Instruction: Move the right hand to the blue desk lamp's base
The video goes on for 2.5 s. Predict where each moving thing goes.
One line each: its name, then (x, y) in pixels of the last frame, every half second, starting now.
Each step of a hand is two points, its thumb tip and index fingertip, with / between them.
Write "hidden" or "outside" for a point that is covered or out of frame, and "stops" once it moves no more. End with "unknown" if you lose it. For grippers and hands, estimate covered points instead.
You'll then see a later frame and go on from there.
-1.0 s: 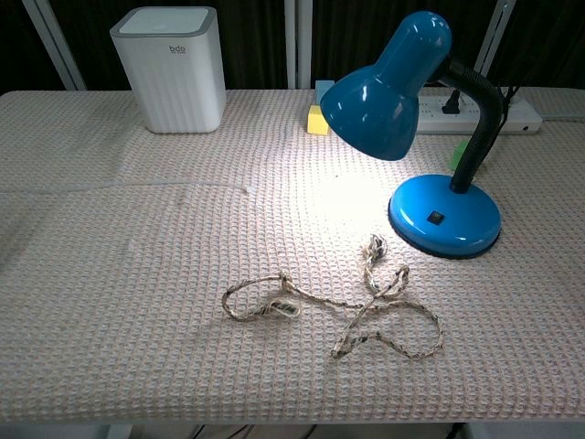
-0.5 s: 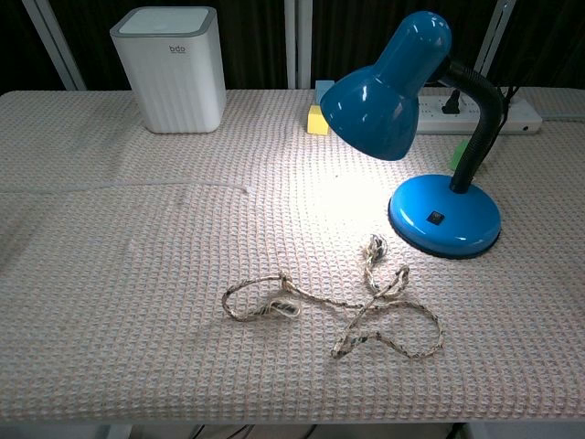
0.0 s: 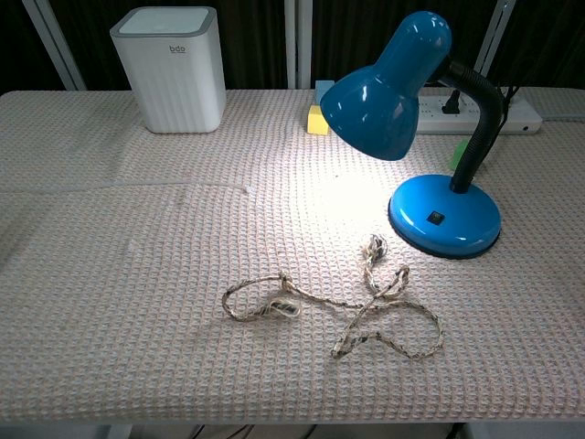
robot hand: outside outside (563, 298)/(477, 198) (529, 305)/(448, 212) (520, 305)/(432, 219) (526, 301)/(444, 210)

